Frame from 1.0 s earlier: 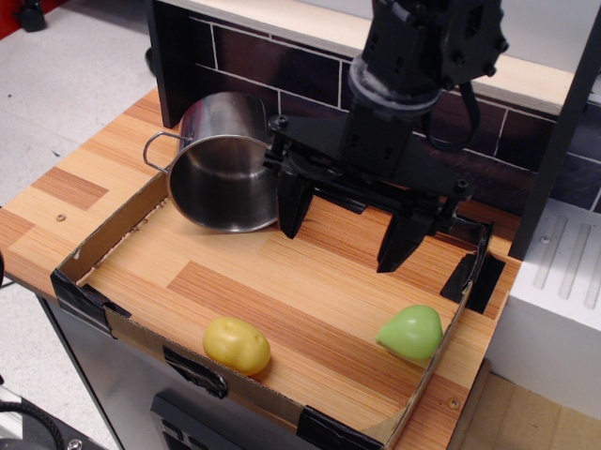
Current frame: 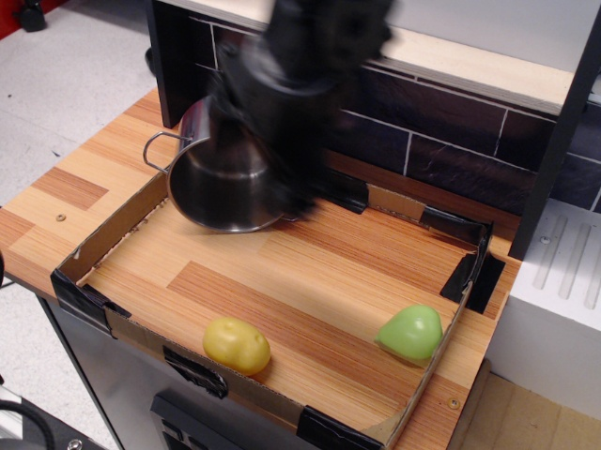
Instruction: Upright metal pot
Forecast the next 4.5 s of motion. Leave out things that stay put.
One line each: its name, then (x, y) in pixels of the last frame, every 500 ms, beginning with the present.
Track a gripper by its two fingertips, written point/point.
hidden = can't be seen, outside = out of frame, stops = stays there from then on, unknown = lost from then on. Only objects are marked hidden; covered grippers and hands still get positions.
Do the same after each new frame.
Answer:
metal pot: (229, 165) (229, 165) (229, 165) (229, 165) (228, 159) (228, 156) (233, 164) (224, 181) (206, 202) (211, 211)
black robot gripper: (235, 169)/(297, 214) (219, 147)/(255, 176) (211, 137)/(230, 157) (212, 146)/(228, 167) (195, 139)/(212, 152) (179, 130)/(196, 134) (184, 123)/(197, 127) (171, 133)/(184, 137) (146, 154)/(162, 159) (151, 118)/(185, 146)

